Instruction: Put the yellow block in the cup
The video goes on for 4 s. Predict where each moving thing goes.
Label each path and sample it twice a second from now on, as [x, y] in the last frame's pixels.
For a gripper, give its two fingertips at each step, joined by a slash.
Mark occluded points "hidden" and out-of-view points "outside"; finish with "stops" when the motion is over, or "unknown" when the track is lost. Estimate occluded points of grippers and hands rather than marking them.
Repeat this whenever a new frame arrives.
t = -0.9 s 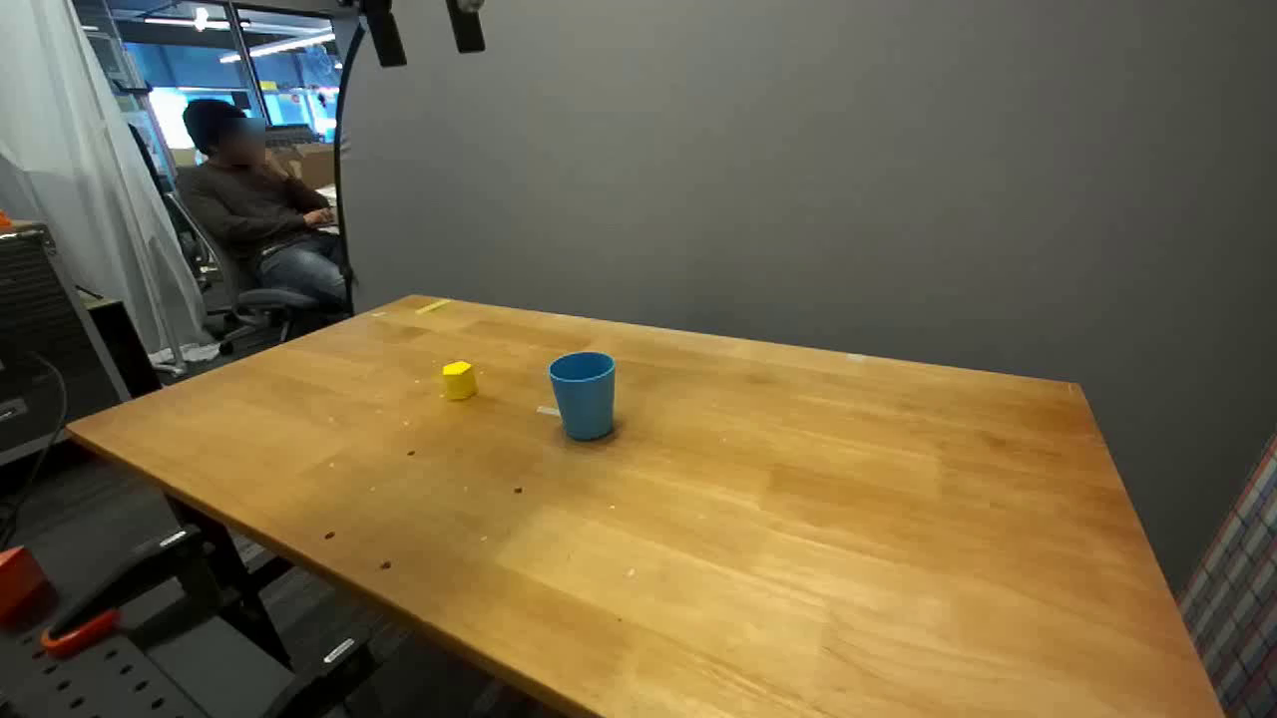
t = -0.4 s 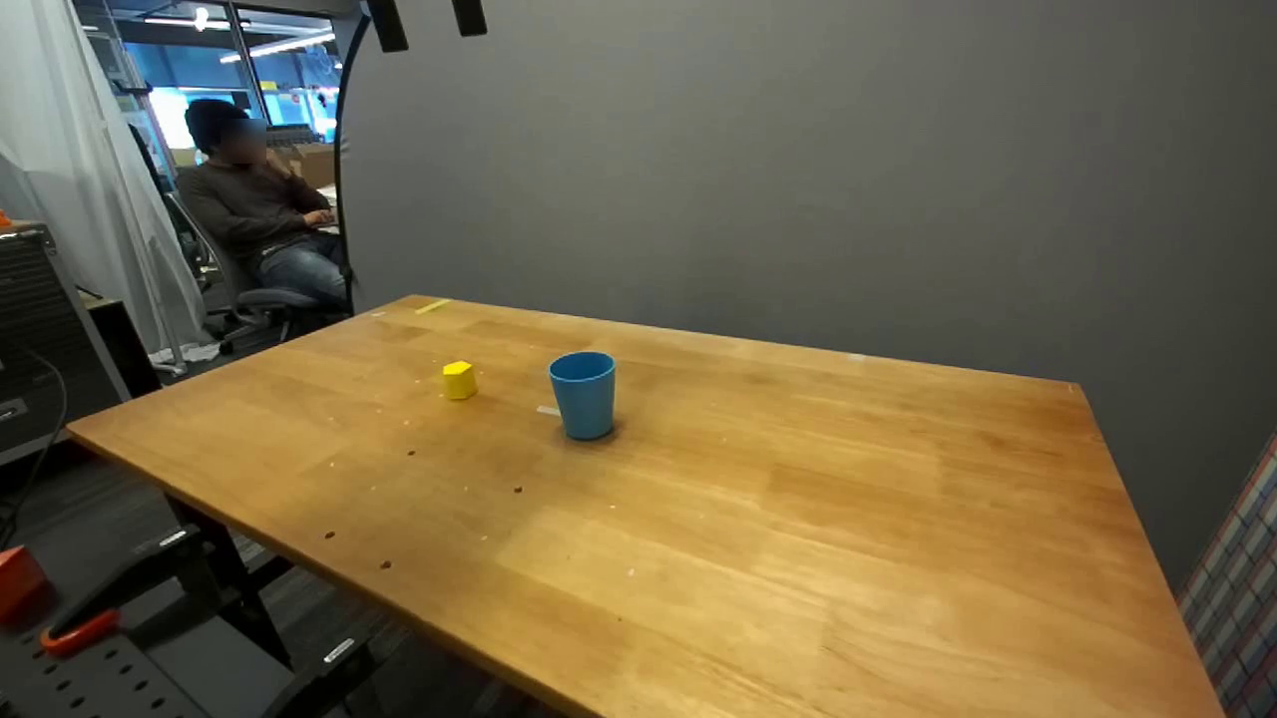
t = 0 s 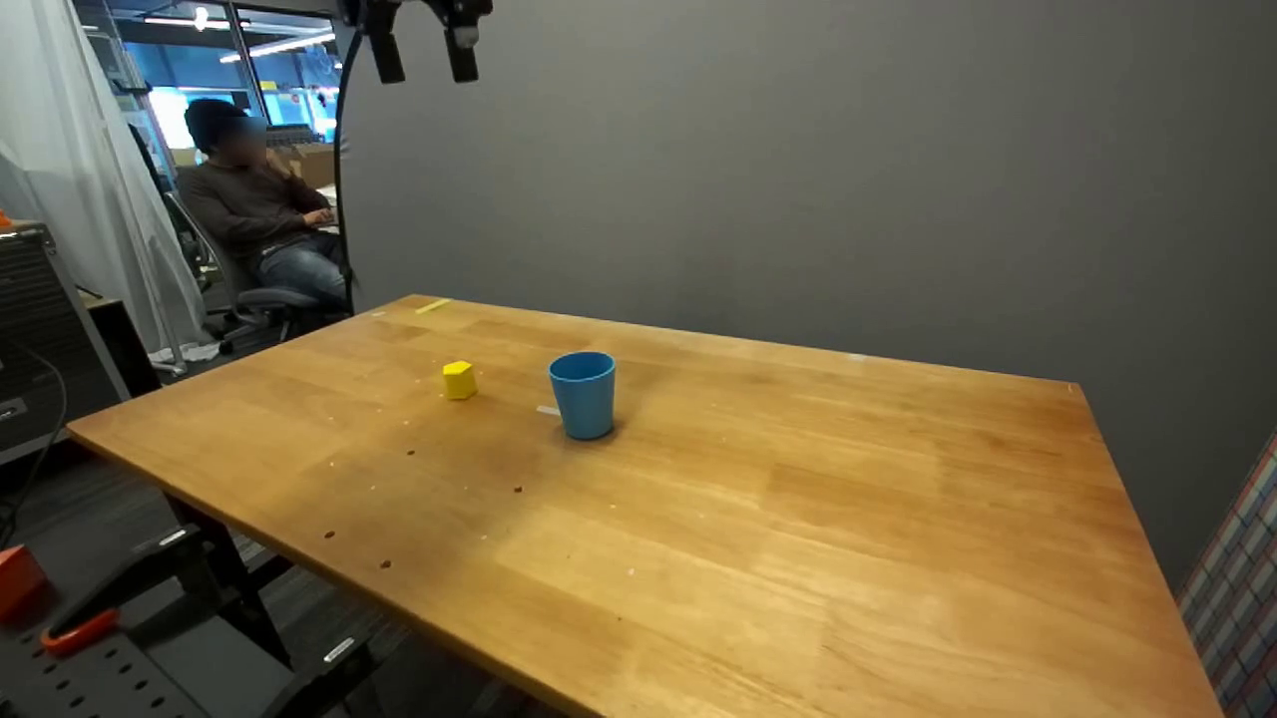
yellow block: [459, 381] [459, 381] [459, 381] [465, 380] [470, 378] [486, 365] [540, 304] [577, 263] hidden
robot gripper: [393, 82]/[465, 80] [375, 197]/[437, 212] [411, 311]/[469, 317] [429, 331]/[475, 337] [447, 351]/[480, 357] [472, 354]/[496, 361] [529, 290]/[549, 299] [565, 262]/[584, 273] [562, 307]/[581, 320]

